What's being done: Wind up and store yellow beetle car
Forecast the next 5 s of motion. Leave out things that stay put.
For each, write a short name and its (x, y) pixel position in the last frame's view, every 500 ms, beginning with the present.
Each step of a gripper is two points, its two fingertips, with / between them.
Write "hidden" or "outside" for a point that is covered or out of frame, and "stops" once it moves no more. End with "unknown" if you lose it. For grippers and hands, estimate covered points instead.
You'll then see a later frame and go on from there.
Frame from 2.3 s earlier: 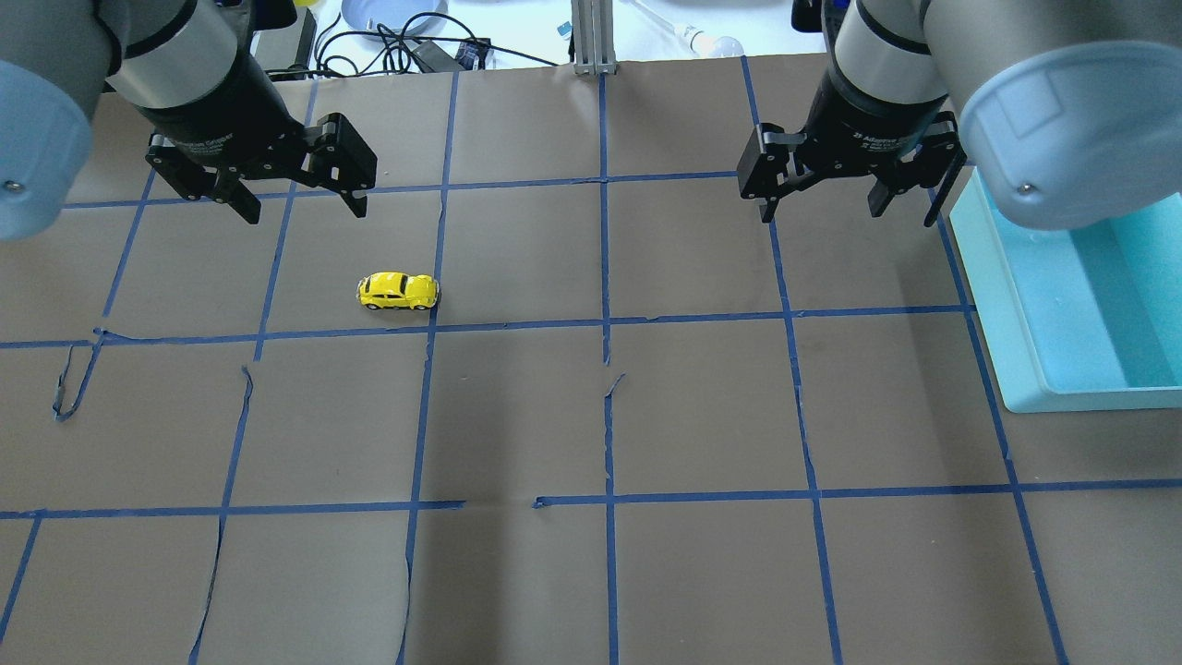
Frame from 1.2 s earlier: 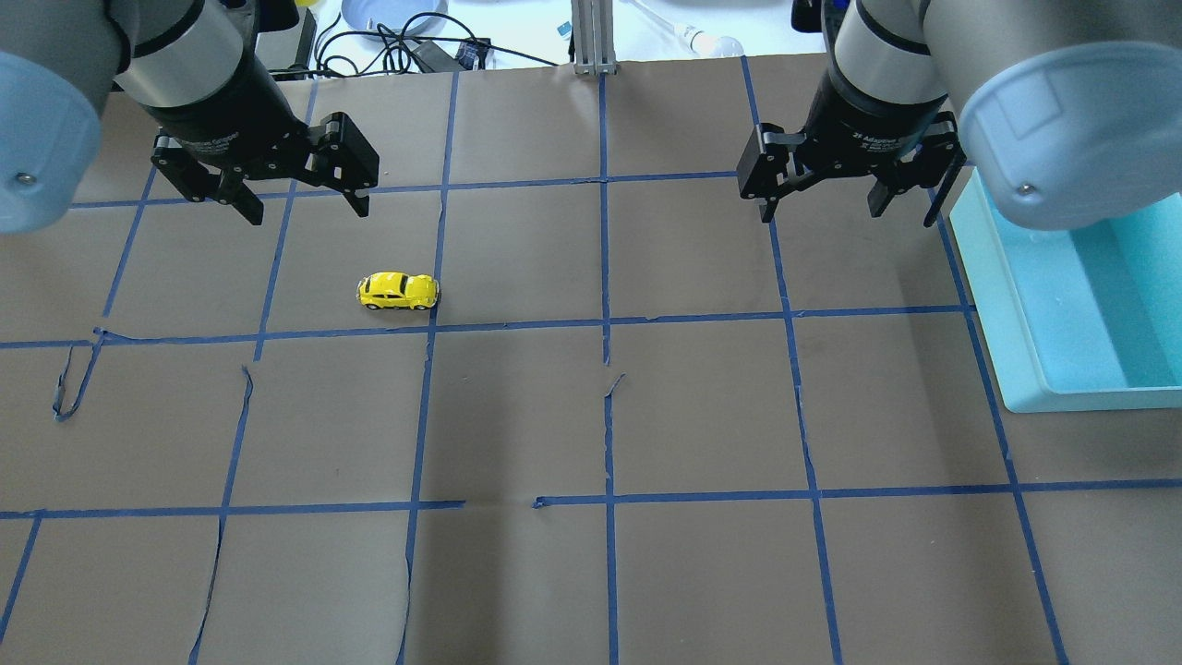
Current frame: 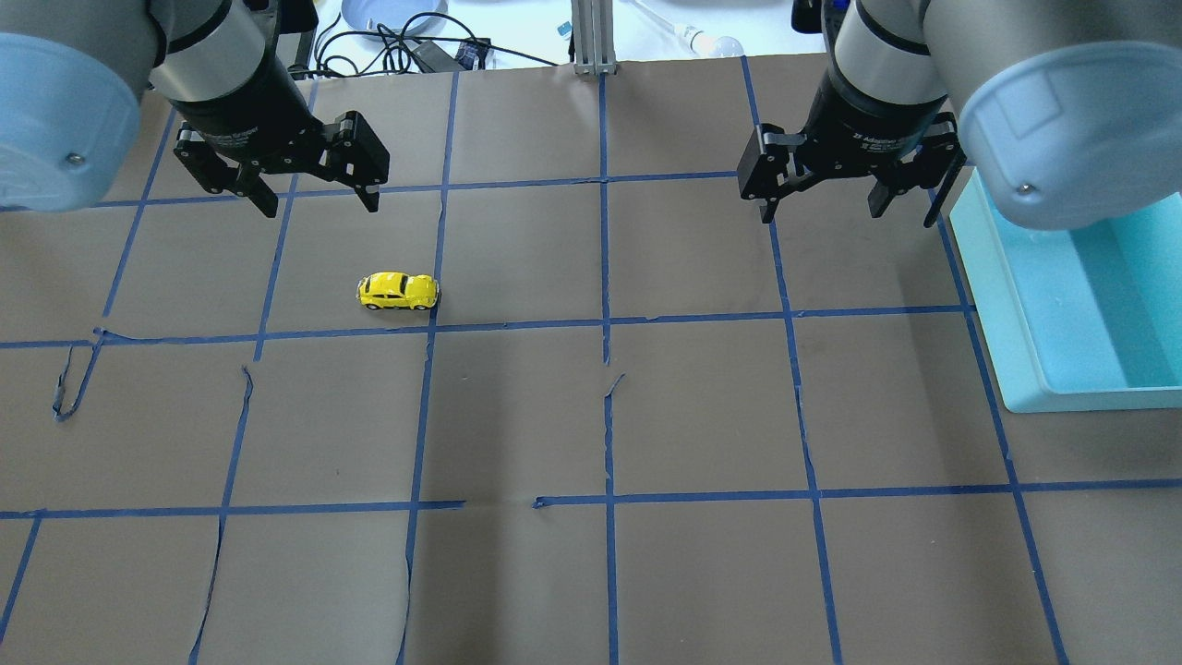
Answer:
robot's left gripper: (278, 210)/(371, 204) (285, 206)/(374, 207) (305, 201)/(379, 223) (337, 209)/(385, 249) (369, 227)/(389, 279) (383, 236)/(384, 289) (391, 250)/(386, 302) (395, 259)/(388, 308) (397, 261)/(390, 309) (397, 264)/(391, 309) (391, 269)/(386, 307)

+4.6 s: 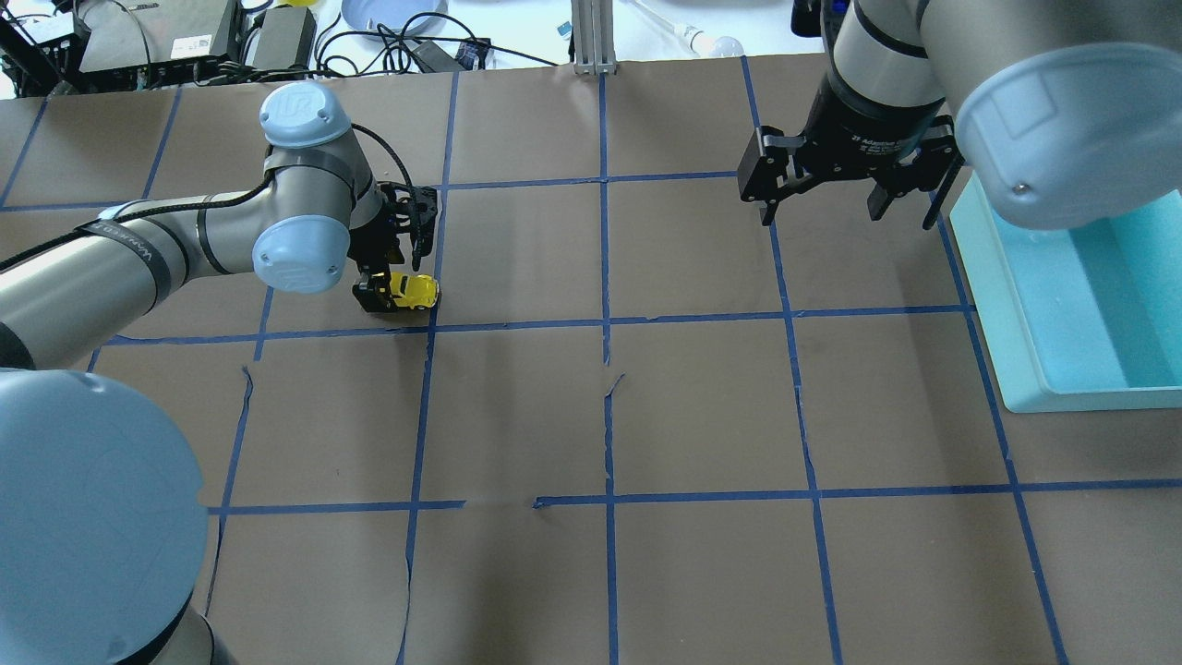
yellow beetle toy car: (399, 292) (399, 292) (394, 292) (362, 296) (321, 298) (298, 301) (332, 302) (474, 297) (799, 282) (909, 272) (909, 272)
robot's left gripper: (396, 265)/(390, 309) (390, 270)/(386, 306) (388, 277)/(384, 302) (353, 283)/(348, 307) (309, 285)/(303, 309) (286, 290)/(280, 316) (288, 279)/(278, 325) (294, 263)/(285, 314) (329, 244)/(332, 292) (339, 230)/(359, 277) (329, 217)/(375, 256)

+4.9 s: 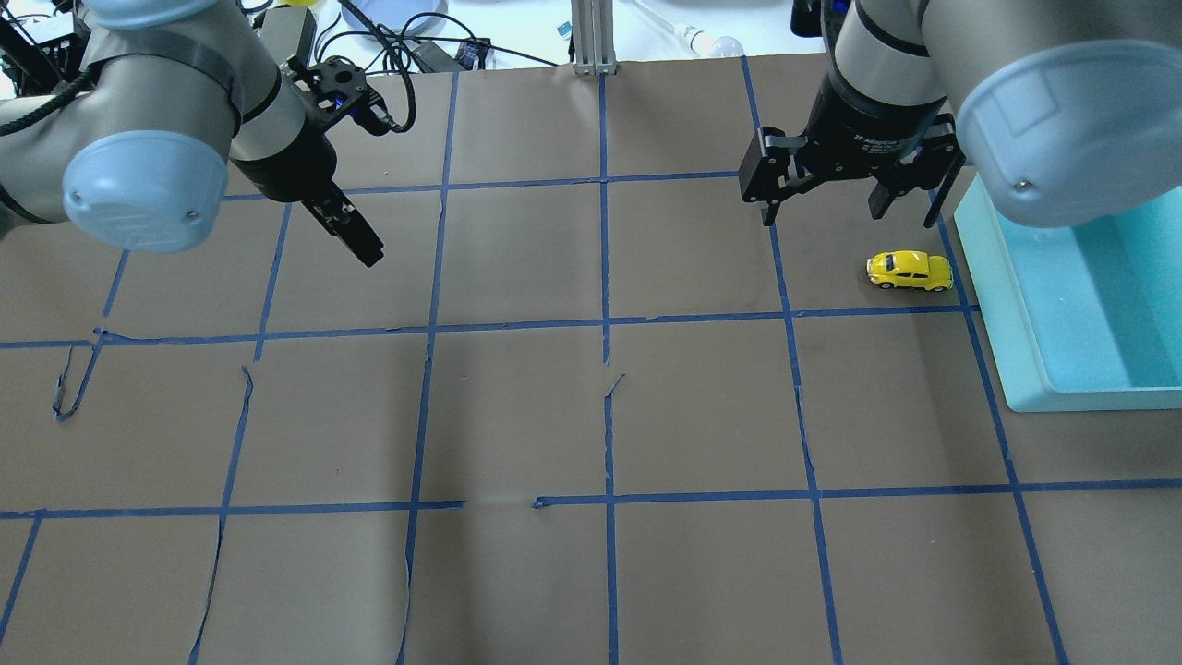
robot's left gripper: (332, 218)/(373, 259) (312, 213)/(383, 236) (279, 226)/(371, 236) (267, 232)/(366, 239) (272, 228)/(372, 235) stops
robot's right gripper: (771, 216)/(870, 210) (789, 188)/(892, 183) (816, 151)/(920, 144) (827, 160)/(927, 144) (868, 173)/(948, 139) (938, 226)/(990, 181) (961, 260)/(983, 202) (935, 259)/(938, 200) (902, 278)/(898, 225) (914, 285)/(907, 242) (912, 276)/(907, 250)

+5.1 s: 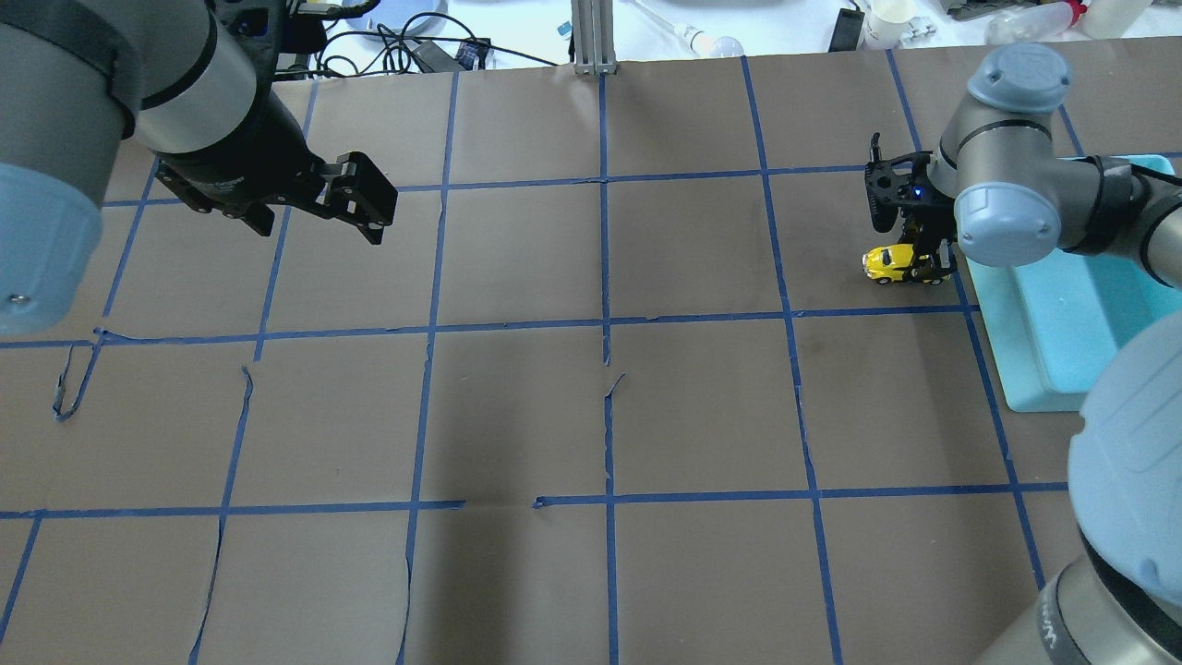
yellow beetle toy car: (905, 264) (943, 205) (1028, 167) (1102, 234) (1082, 283) (1071, 305) stops
robot's right gripper: (912, 274)/(907, 247) (941, 217)/(934, 188) (1043, 177)/(1032, 146) (1123, 243)/(1108, 213) (1098, 305)/(1085, 276) (1086, 317)/(1072, 288) (1093, 320)/(1074, 277) (1133, 280)/(1113, 214) (1161, 228)/(1158, 151) (1037, 183)/(1074, 108) (862, 170)/(937, 118)

